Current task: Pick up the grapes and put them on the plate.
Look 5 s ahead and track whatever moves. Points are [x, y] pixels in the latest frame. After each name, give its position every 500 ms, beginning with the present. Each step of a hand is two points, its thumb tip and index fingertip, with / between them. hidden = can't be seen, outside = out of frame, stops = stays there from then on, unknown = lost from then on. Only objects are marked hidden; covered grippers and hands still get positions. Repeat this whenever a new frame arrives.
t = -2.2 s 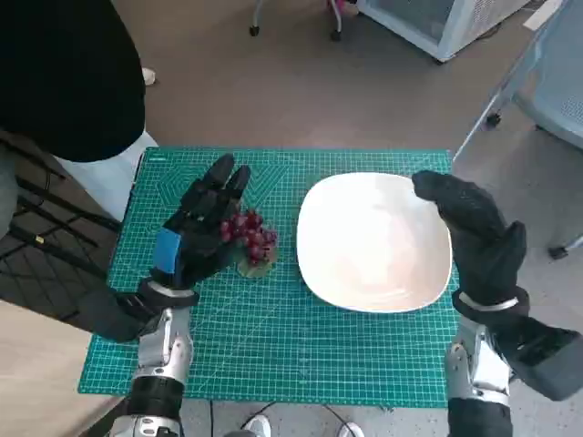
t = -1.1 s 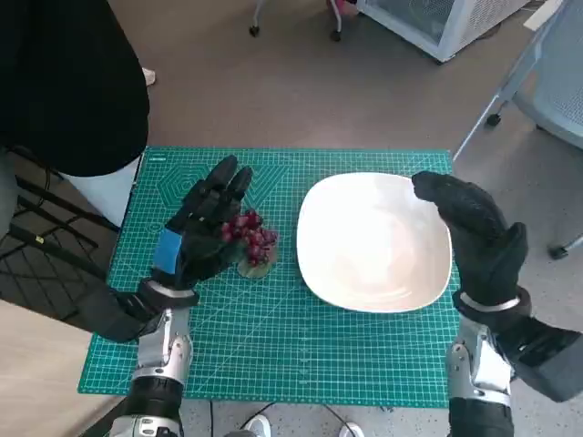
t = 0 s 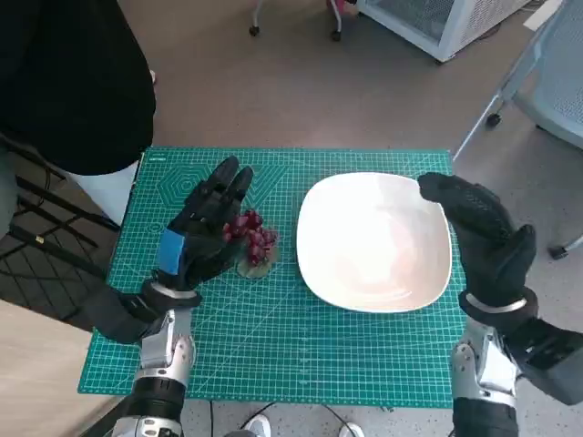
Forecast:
left robot hand: [242, 243]/[250, 169] [254, 249]/[248, 166] [249, 255]/[250, 171] [244, 260]/[253, 176] [243, 259]/[255, 178] [246, 254]/[258, 178] [247, 250]/[259, 182] [248, 248]/[259, 191] [248, 245]/[261, 197] [249, 239]/[262, 200] [249, 234]/[261, 203]

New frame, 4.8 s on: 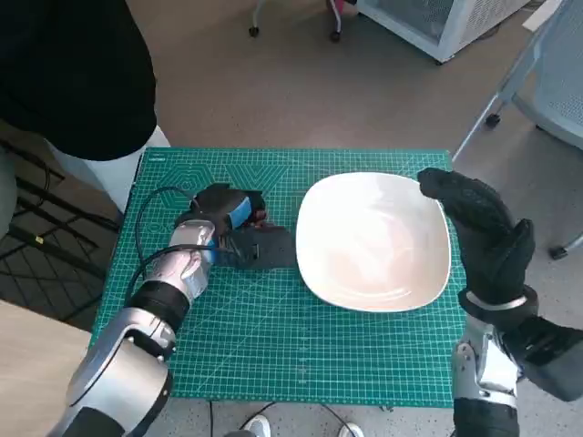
bunch of red grapes: [248, 234] [248, 232] [248, 232] [248, 228] [251, 206] [258, 195] [268, 192] [289, 192] [352, 210] [389, 221] [393, 230]
left robot hand: [249, 234]/[261, 202] [249, 233]/[261, 203] [249, 233]/[261, 203] [248, 228]/[260, 199] [245, 210]/[259, 176] [248, 202]/[264, 165] [254, 199]/[273, 160] [271, 200]/[295, 159] [331, 213]/[364, 174] [368, 221]/[410, 185] [375, 228]/[415, 194]
right robot hand: [526, 221]/[421, 176] [526, 221]/[421, 176] [526, 221]/[421, 176] [527, 219]/[421, 174] [527, 217]/[421, 172] [528, 216]/[421, 171] [530, 215]/[422, 170] [534, 216]/[425, 169] [547, 221]/[435, 170] [560, 229]/[447, 176] [566, 233]/[453, 176]

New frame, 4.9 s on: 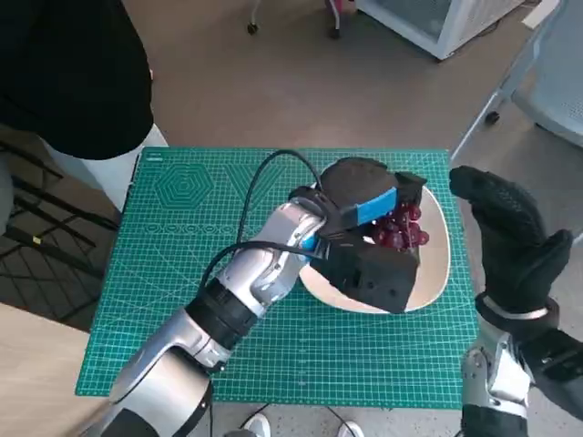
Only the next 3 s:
bunch of red grapes: [394, 229] [389, 232] [390, 249] stops
left robot hand: [375, 228]/[416, 193] [372, 230]/[411, 197] [376, 243]/[426, 204] [379, 249]/[424, 189] [336, 235]/[370, 171] [293, 220]/[315, 152] [251, 206]/[261, 133]
right robot hand: [566, 232]/[453, 176] [567, 234]/[455, 177] [563, 233]/[453, 175] [560, 239]/[451, 179] [554, 237]/[446, 179] [549, 234]/[441, 178] [543, 231]/[436, 178]

